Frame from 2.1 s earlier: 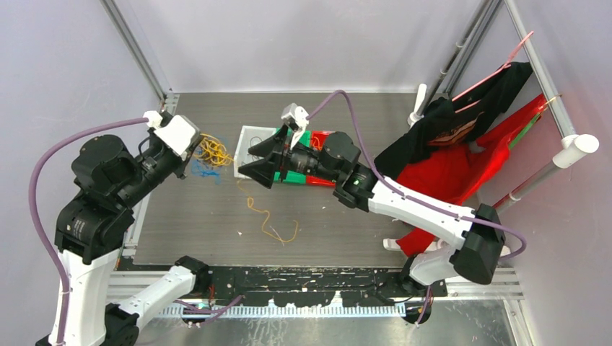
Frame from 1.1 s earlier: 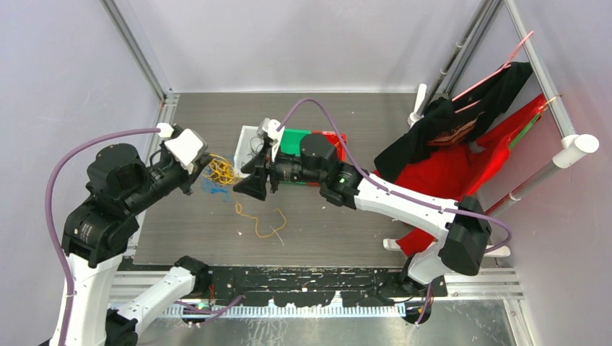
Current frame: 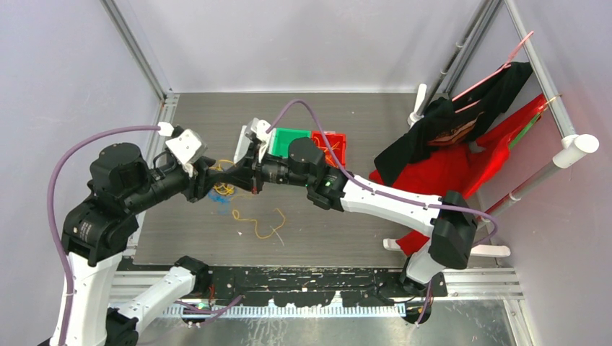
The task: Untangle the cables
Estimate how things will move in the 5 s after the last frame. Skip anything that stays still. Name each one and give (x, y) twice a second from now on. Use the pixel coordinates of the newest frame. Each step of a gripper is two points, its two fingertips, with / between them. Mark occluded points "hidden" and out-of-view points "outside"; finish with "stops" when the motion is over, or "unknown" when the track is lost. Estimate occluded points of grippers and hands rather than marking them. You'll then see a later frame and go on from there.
yellow cable: (237, 194) (253, 190) (256, 193) (259, 195) (264, 199) (280, 213) (290, 218) (301, 223) (301, 227) (302, 230) (305, 233)
blue cable: (219, 198) (234, 193) (236, 200) (233, 194) (224, 170) (207, 131) (135, 75) (64, 20) (181, 72) (269, 112) (301, 120)
long blue cable: (220, 197) (235, 193) (237, 200) (237, 201) (240, 196) (265, 204) (279, 207) (294, 210) (292, 220) (294, 228) (301, 230)
blue cable: (220, 199) (235, 195) (237, 202) (238, 203) (241, 199) (267, 209) (282, 215) (297, 220) (295, 227) (295, 232) (301, 234)
robot's left gripper: (218, 161)/(227, 171) (219, 177)/(231, 198) (225, 175)/(235, 189) (229, 177)/(230, 177) (202, 146)/(202, 147) (167, 109)/(168, 109) (118, 45)/(119, 46) outside (179, 60)/(180, 61) (258, 94)/(258, 95) (286, 107)/(287, 108)
robot's right gripper: (221, 176)/(221, 175) (244, 172)/(244, 171) (247, 175)/(247, 174) (247, 175)/(247, 175) (259, 180)/(259, 179) (280, 200)/(281, 198) (290, 208)/(291, 207) (305, 213)/(306, 212) (298, 214)/(299, 213) (307, 222)/(308, 221) (311, 224)/(312, 223)

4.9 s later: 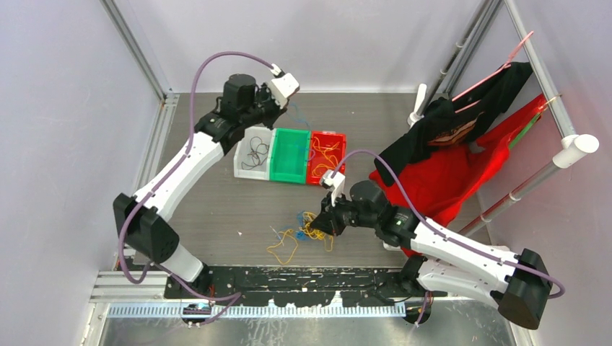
blue cable: (301, 122) (300, 107) (296, 108) (293, 134) (291, 157) (290, 165) (290, 179) (290, 192) (293, 191) (292, 192) hidden
blue cable: (300, 234) (303, 234) (303, 234) (303, 234) (301, 232) (300, 229) (300, 227) (301, 224) (305, 223) stops
robot's left gripper: (285, 107)/(286, 108) (285, 96)/(286, 97) (280, 98)/(280, 98) (285, 120)/(286, 121) (286, 147)/(290, 156) (277, 140)/(288, 162) (293, 145)/(298, 161) (287, 162)/(289, 174) (283, 186)/(283, 200) (285, 190)/(287, 207) (289, 197)/(289, 197)
robot's right gripper: (311, 224)/(312, 223) (313, 223)/(314, 222) (313, 224)/(314, 223) (312, 223)/(313, 222) (311, 221)/(312, 220) (309, 217)/(310, 216) (309, 214)/(310, 213) (311, 211)/(312, 210) (315, 211)/(316, 210) stops

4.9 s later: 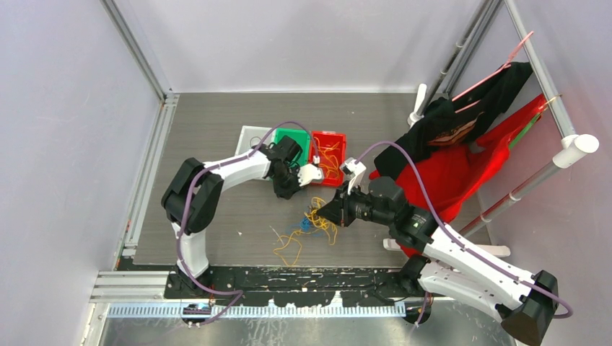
yellow cable: (311, 226) (311, 226) (310, 226) (309, 224) (301, 213) (294, 202) (287, 194) (290, 190) (295, 201) (286, 208) (277, 214)
long blue cable: (306, 223) (306, 224) (306, 225) (304, 223) (294, 210) (283, 197) (271, 191) (270, 183) (264, 182) (255, 168) (246, 155)
blue cable: (306, 224) (306, 225) (306, 226) (304, 225) (296, 215) (288, 206) (282, 205) (278, 201) (266, 200) (260, 203) (255, 206)
robot's left gripper: (289, 197)/(289, 198) (288, 162)/(288, 163) (287, 157)/(287, 158) (286, 153)/(290, 164) (273, 127)/(285, 152) (262, 190)/(267, 213) (263, 183)/(269, 203) (261, 186)/(261, 186) (250, 178)/(250, 179) (245, 163)/(245, 163) (241, 153)/(241, 154)
robot's right gripper: (317, 211)/(319, 211) (317, 213)/(318, 212) (317, 213)/(318, 212) (316, 212)/(317, 211) (313, 209)/(314, 208) (297, 184)/(298, 184) (286, 174)/(286, 174) (290, 169)/(290, 169) (294, 180)/(295, 179) (290, 192)/(297, 186) (253, 199)/(260, 186)

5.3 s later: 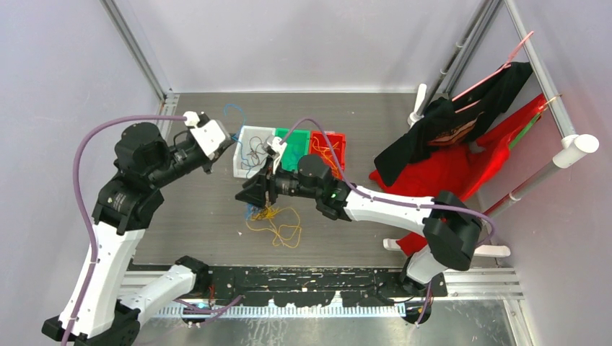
yellow cable: (271, 219) (269, 215) (267, 210) (267, 214) (267, 220) (265, 219) (258, 226) stops
long blue cable: (240, 145) (231, 137) (221, 128) (222, 128) (225, 130) (215, 121) (181, 63) (226, 130) (245, 117) (265, 117) (281, 125)
blue cable: (251, 208) (248, 204) (245, 199) (246, 202) (247, 207) (242, 207) (228, 226) stops
robot's left gripper: (237, 136)/(237, 136) (227, 116)/(228, 116) (211, 84)/(212, 85) (214, 104)/(215, 105) (221, 108)/(221, 109) (214, 95)/(215, 96) (178, 52)/(179, 53) (216, 68)/(216, 69) (238, 81)/(238, 82) (259, 87)/(260, 87) (273, 90)/(274, 90)
robot's right gripper: (236, 195)/(242, 185) (241, 198)/(246, 193) (251, 210)/(255, 206) (258, 191)/(267, 174) (234, 188)/(241, 173) (234, 194)/(239, 188) (243, 217)/(250, 211) (233, 190)/(242, 181) (259, 175)/(269, 167) (301, 159)/(318, 154) (318, 157)/(337, 154)

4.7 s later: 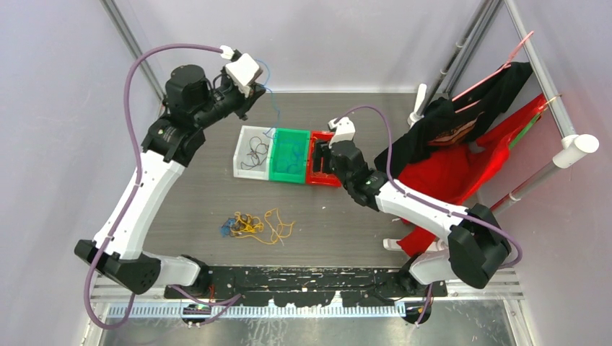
long blue cable: (274, 117) (287, 131) (292, 129) (290, 119) (292, 138) (292, 149) (294, 151) (291, 153) stops
robot's left gripper: (265, 88)/(266, 88) (278, 93)/(278, 93) (292, 90)/(292, 91) (290, 71)/(290, 71) (290, 110)/(291, 111) (301, 118)/(301, 119) (305, 123)/(305, 124) (287, 114)/(287, 115) (290, 130)/(290, 130) (289, 140)/(289, 141) (283, 147)/(292, 160)
robot's right gripper: (313, 155)/(331, 152) (321, 159)/(339, 156) (323, 163)/(341, 160) (324, 165)/(342, 163) (326, 166)/(344, 165) (328, 169)/(346, 168) (328, 169)/(346, 168) (329, 171)/(346, 170) (332, 170)/(349, 170) stops

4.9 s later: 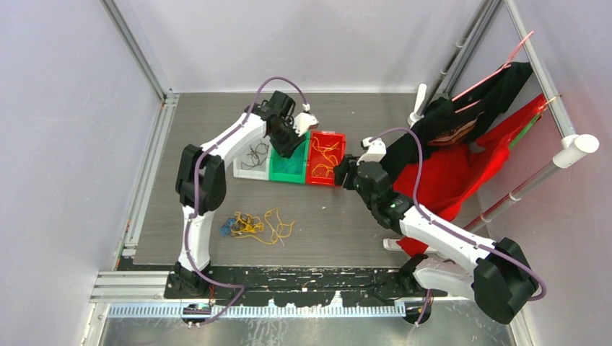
yellow cable: (257, 227) (257, 227) (257, 227) (257, 227) (257, 227) (257, 227) (257, 227) (259, 225) (263, 222) (269, 219) (284, 216)
blue cable: (228, 227) (228, 227) (228, 227) (228, 227) (228, 227) (228, 227) (228, 227) (227, 224) (227, 215) (227, 207) (232, 207)
robot's left gripper: (286, 150)/(290, 157) (283, 141)/(296, 158) (221, 164)/(233, 179) (219, 214)/(223, 224) (228, 217)/(229, 222) (230, 202)/(230, 203) (224, 213)/(226, 222) (228, 217)/(230, 225) (229, 216)/(229, 217) (221, 200)/(221, 201) (215, 197)/(215, 199)
robot's right gripper: (336, 167)/(352, 168) (333, 169)/(349, 169) (321, 170)/(338, 168) (307, 180)/(319, 176) (294, 189)/(305, 185) (286, 206)/(297, 199) (253, 222)/(262, 213) (241, 226)/(249, 218) (246, 220)/(246, 220) (264, 213)/(264, 213) (291, 203)/(291, 203)

